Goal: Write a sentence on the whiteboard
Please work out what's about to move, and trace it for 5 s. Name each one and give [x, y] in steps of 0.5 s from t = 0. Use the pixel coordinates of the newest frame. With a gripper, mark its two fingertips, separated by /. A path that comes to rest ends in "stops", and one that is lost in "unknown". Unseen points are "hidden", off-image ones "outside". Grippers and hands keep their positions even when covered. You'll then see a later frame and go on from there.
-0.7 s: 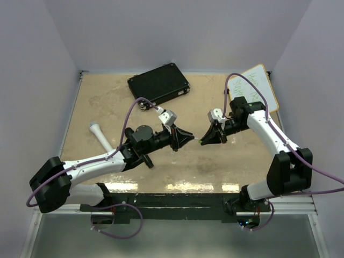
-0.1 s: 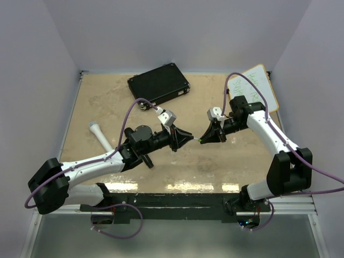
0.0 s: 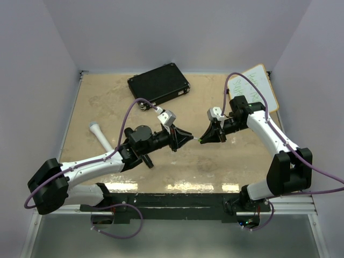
white marker pen: [187, 137] [187, 137] [187, 137] [187, 137] [187, 137] [189, 137] [194, 136] [199, 135] [194, 137] [183, 142] [179, 144]
green marker cap: [202, 141] [202, 141] [202, 141] [202, 141] [202, 141] [202, 141] [206, 139] [210, 138] [205, 140] [193, 145] [189, 148]
robot's left gripper: [192, 135]/[193, 136] [192, 135]/[193, 136] [192, 135]/[193, 136] [192, 135]/[193, 136] [192, 135]/[193, 136] [195, 136]/[196, 137] [200, 134]/[201, 135] [205, 134]/[206, 135] [206, 134]/[207, 135] [184, 142]/[185, 142] [174, 139]/[184, 138]
robot's right gripper: [200, 141]/[200, 140] [200, 141]/[200, 140] [200, 141]/[200, 140] [200, 141]/[200, 140] [200, 141]/[200, 140] [200, 141]/[200, 140] [202, 139]/[202, 138] [206, 138]/[206, 138] [206, 141]/[205, 133] [210, 134]/[214, 116] [212, 134]/[220, 117]

